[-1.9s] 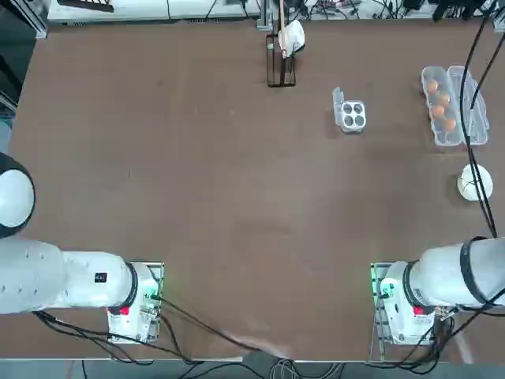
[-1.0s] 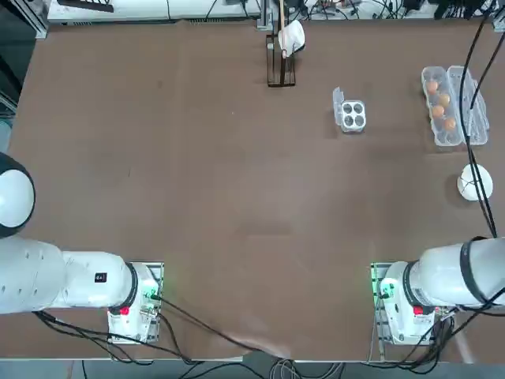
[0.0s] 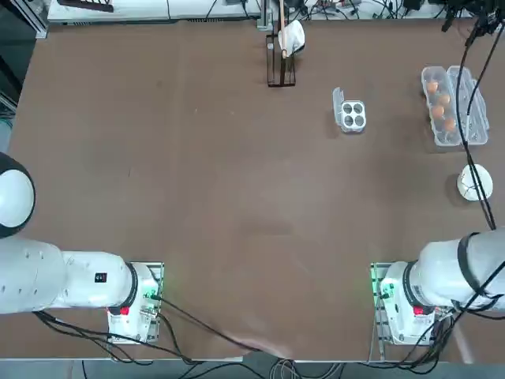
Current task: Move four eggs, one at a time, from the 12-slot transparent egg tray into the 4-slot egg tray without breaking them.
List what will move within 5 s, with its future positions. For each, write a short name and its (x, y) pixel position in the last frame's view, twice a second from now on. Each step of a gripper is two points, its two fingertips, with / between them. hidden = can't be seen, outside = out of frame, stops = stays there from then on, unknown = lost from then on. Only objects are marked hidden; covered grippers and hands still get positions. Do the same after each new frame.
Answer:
right gripper: (444, 30)/(468, 44) (447, 51)/(462, 71) (451, 73)/(461, 94) (447, 81)/(456, 101) (443, 88)/(451, 108) (440, 94)/(447, 112) (438, 96)/(444, 115) (437, 98)/(443, 116) stops

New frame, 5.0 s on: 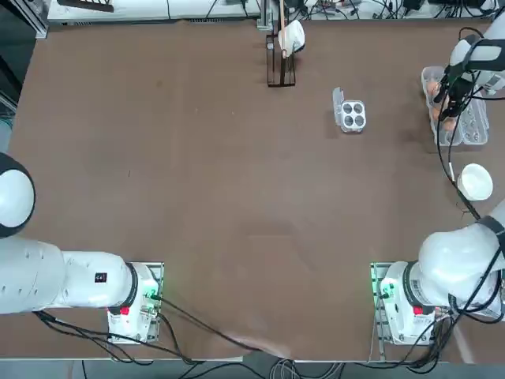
brown egg: (438, 111) (438, 111) (438, 111) (438, 111) (438, 111) (439, 110) (447, 96) (430, 71) (395, 67) (369, 75) (353, 89)
right gripper: (436, 101)/(440, 119) (436, 103)/(440, 121) (436, 103)/(440, 121) (436, 104)/(440, 121) (435, 104)/(438, 120) (436, 103)/(439, 119) (446, 88)/(451, 104) (428, 62)/(435, 78) (394, 56)/(400, 73) (369, 65)/(372, 81) (354, 79)/(356, 95)

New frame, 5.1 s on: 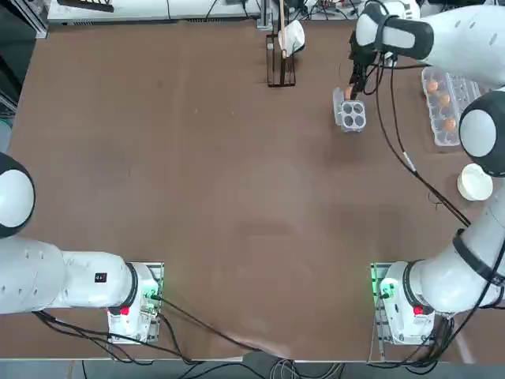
brown egg: (350, 93) (353, 105) (352, 109) (350, 112) (350, 116) stops
right gripper: (351, 83)/(353, 99) (353, 96)/(354, 111) (353, 100)/(353, 116) (351, 103)/(351, 119) (351, 106)/(351, 122) (351, 107)/(351, 123) (351, 108)/(352, 125) (356, 96)/(358, 114) (362, 84)/(365, 104) (382, 66)/(389, 88) (409, 54)/(417, 76)

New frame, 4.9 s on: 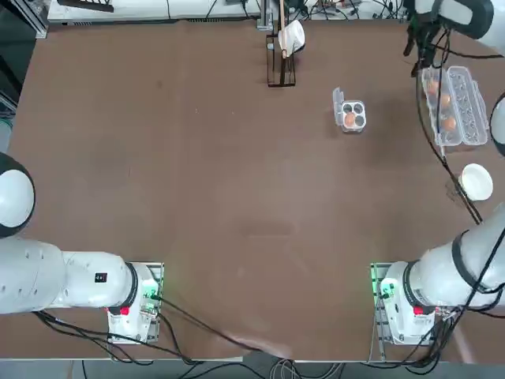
right gripper: (406, 54)/(413, 76) (421, 54)/(428, 75) (427, 59)/(433, 79) (433, 63)/(438, 83) (434, 66)/(439, 87) (431, 70)/(435, 89) (429, 73)/(432, 93) (429, 77)/(433, 96) stops

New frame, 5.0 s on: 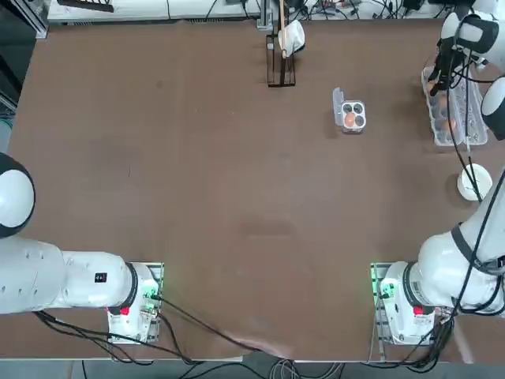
brown egg: (432, 86) (434, 80) (435, 61) (405, 51) (376, 67) (361, 81) (352, 88) (347, 95) (348, 100) (348, 104) (349, 105)
right gripper: (430, 80)/(432, 95) (433, 72)/(436, 88) (432, 53)/(437, 69) (403, 42)/(408, 58) (375, 57)/(380, 73) (359, 71)/(363, 88) (351, 79)/(353, 96) (347, 86)/(349, 103) (347, 91)/(350, 108) (348, 95)/(350, 111) (349, 95)/(351, 112)

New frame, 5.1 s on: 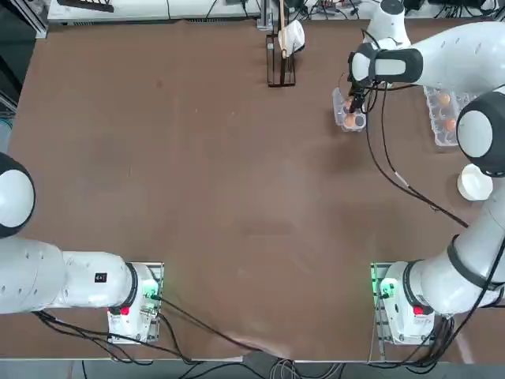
right gripper: (350, 96)/(351, 112) (353, 90)/(355, 111) (367, 79)/(371, 101) (395, 80)/(401, 101) (424, 80)/(432, 102) (444, 91)/(454, 113) (447, 105)/(457, 126) (447, 110)/(457, 130) (447, 111)/(456, 132) stops

